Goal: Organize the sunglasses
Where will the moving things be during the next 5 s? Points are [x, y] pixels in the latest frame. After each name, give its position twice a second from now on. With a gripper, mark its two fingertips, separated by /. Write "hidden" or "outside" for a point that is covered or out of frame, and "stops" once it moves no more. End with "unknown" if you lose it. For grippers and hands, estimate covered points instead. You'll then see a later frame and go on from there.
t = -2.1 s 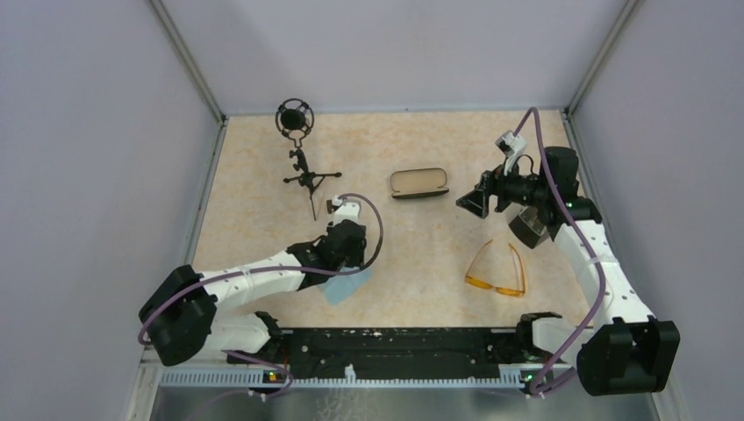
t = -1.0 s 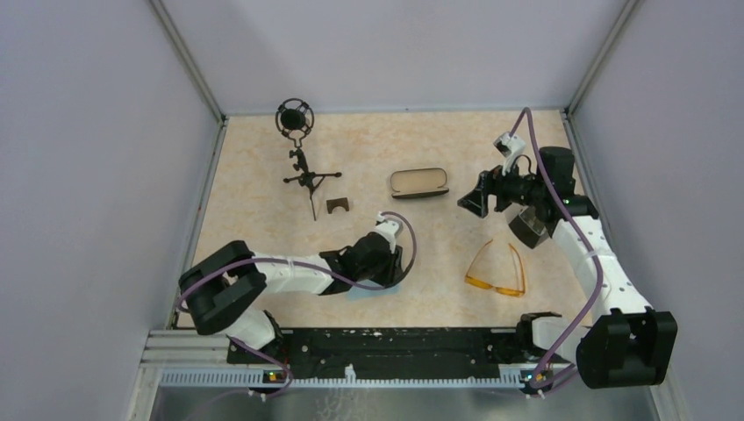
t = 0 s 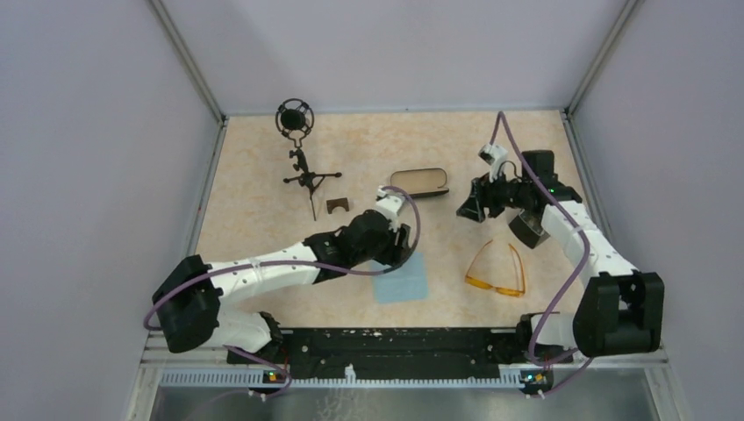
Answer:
light blue cleaning cloth: [400, 277] [400, 277] [400, 277] [402, 273] [402, 273] [404, 272] [409, 265] [409, 256] [410, 255] [410, 259] [410, 264]
robot's left gripper: [391, 243]/[409, 251] [356, 261]/[380, 267] [349, 266]/[367, 269] [353, 261]/[369, 263] [368, 255]/[376, 256] [380, 252]/[382, 252] [389, 242]/[389, 242] [391, 233]/[391, 233] [392, 234]/[392, 234] [391, 244]/[391, 244] [391, 253]/[391, 253]
robot's right gripper: [457, 212]/[468, 204] [419, 251]/[427, 243] [415, 257]/[419, 251] [420, 251]/[420, 251] [421, 250]/[421, 250] [422, 249]/[422, 249] [430, 244]/[430, 244] [431, 236]/[431, 236] [430, 235]/[430, 235] [430, 240]/[430, 240] [432, 253]/[432, 252]

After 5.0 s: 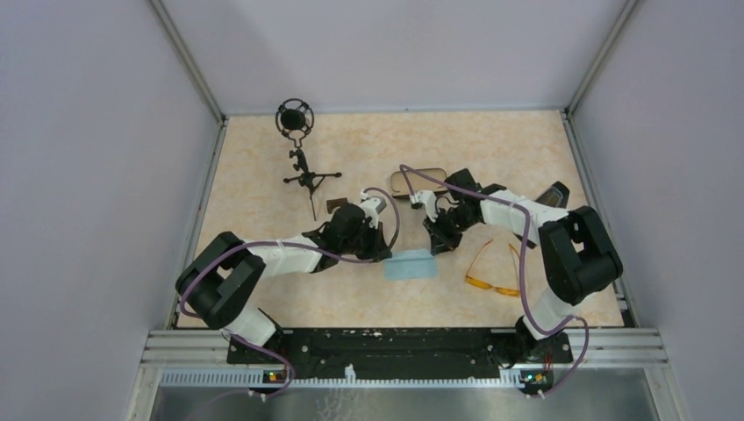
robot's left gripper: [391, 254]/[391, 254] [391, 256]/[391, 256] [393, 261]/[393, 261] [389, 257]/[392, 259] [381, 255]/[390, 258] [375, 266]/[382, 267] [377, 273]/[377, 273] [378, 272]/[378, 272] [379, 272]/[379, 272] [381, 270]/[381, 270] [373, 273]/[380, 274]
robot's right gripper: [432, 253]/[432, 253] [432, 258]/[432, 258] [432, 263]/[433, 261] [436, 258]/[437, 255] [431, 250]/[433, 246] [435, 263]/[436, 260] [427, 274]/[428, 270] [428, 272]/[428, 270] [428, 267]/[428, 267] [432, 255]/[432, 255] [429, 268]/[429, 264]

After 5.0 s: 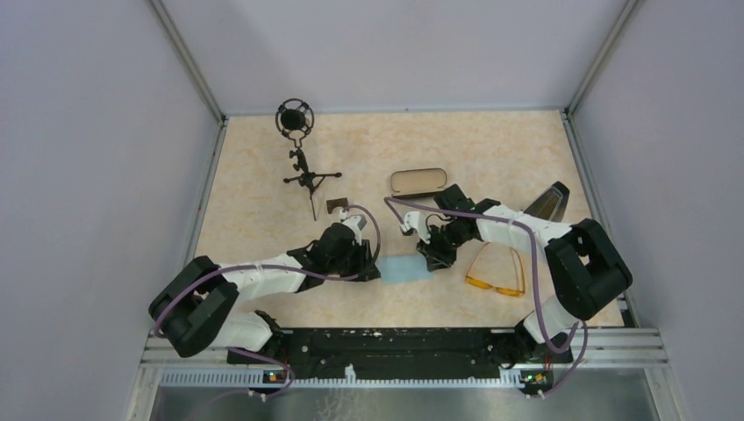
robot's left gripper: [373, 274]/[380, 274] [376, 274]/[382, 274] [376, 274]/[382, 274] [376, 276]/[377, 276] [370, 269]/[376, 269] [379, 272]/[383, 272] [382, 273]/[382, 273] [385, 266]/[385, 266] [395, 250]/[395, 250] [393, 238]/[393, 238] [394, 237]/[394, 237]
robot's right gripper: [428, 269]/[429, 264] [427, 271]/[427, 266] [427, 269]/[427, 268] [427, 266]/[427, 266] [435, 254]/[436, 254] [435, 253]/[435, 250] [432, 257]/[433, 254] [429, 266]/[430, 261] [436, 252]/[438, 247] [434, 250]/[438, 242] [431, 260]/[434, 252]

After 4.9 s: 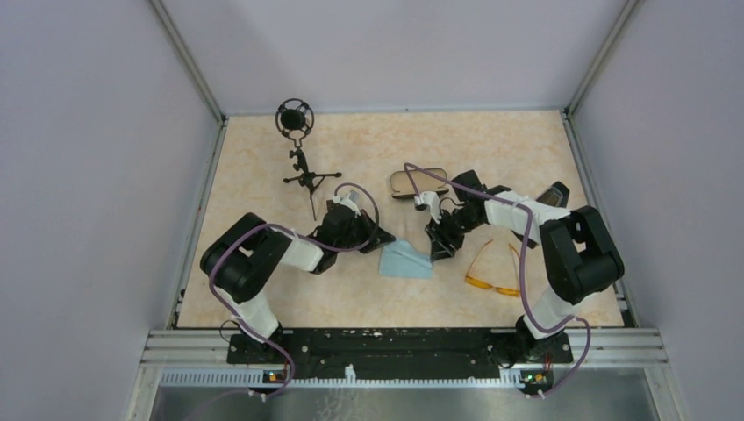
robot's left gripper: [394, 237]/[394, 237] [394, 238]/[394, 238] [394, 238]/[394, 238] [393, 241]/[393, 241] [391, 244]/[391, 244] [390, 250]/[390, 250] [389, 254]/[389, 254] stops
robot's right gripper: [431, 259]/[434, 250] [429, 269]/[431, 262] [428, 266]/[428, 265] [428, 262]/[428, 262] [432, 248]/[432, 248] [432, 254]/[432, 253] [429, 262]/[429, 262] [428, 268]/[428, 268] [428, 273]/[428, 273] [428, 276]/[428, 276] [429, 268]/[429, 266]

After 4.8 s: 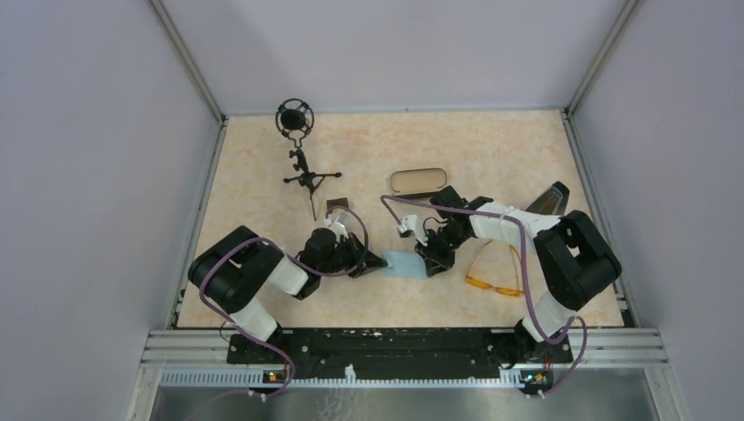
robot's left gripper: [387, 262]/[387, 262] [399, 247]/[399, 247] [400, 242]/[400, 242] [400, 237]/[400, 237] [399, 236]/[399, 236] [399, 237]/[399, 237] [397, 249]/[397, 249] [393, 261]/[393, 261] [389, 254]/[389, 254] [386, 257]/[386, 257] [385, 259]/[385, 259]
robot's right gripper: [428, 275]/[428, 273] [435, 260]/[436, 253] [430, 268]/[431, 257] [424, 271]/[425, 257] [425, 272]/[426, 261] [428, 265]/[428, 265] stops

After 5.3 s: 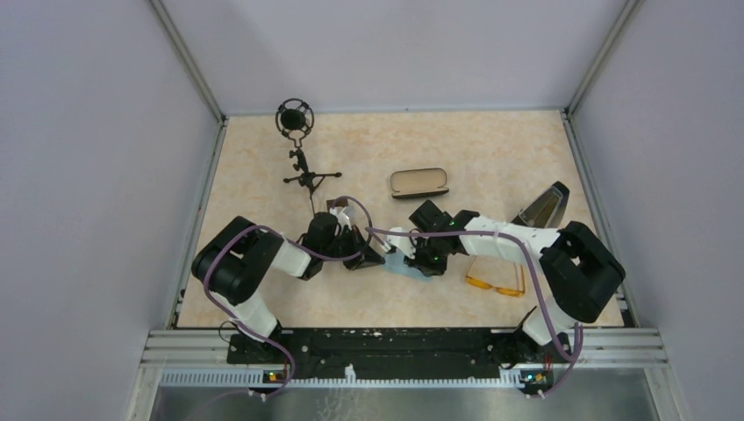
light blue cleaning cloth: [409, 264] [409, 264] [409, 263] [408, 263] [408, 263] [411, 261] [412, 260] [414, 250] [417, 230] [420, 208] [422, 199]
robot's left gripper: [384, 260]/[384, 260] [384, 260]/[384, 260] [375, 255]/[383, 252] [375, 241]/[387, 240] [382, 241]/[391, 241] [389, 242]/[395, 244] [393, 248]/[394, 249] [394, 241]/[394, 241] [400, 220]/[400, 220] [404, 201]/[404, 201] [402, 188]/[402, 188]
robot's right gripper: [426, 274]/[426, 272] [427, 280]/[427, 277] [429, 270]/[430, 263] [434, 258]/[437, 250] [432, 261]/[433, 258] [435, 252]/[435, 252] [434, 251]/[434, 251] [435, 247]/[435, 247] [440, 218]/[440, 218] [443, 199]/[443, 199] [444, 184]/[444, 184]

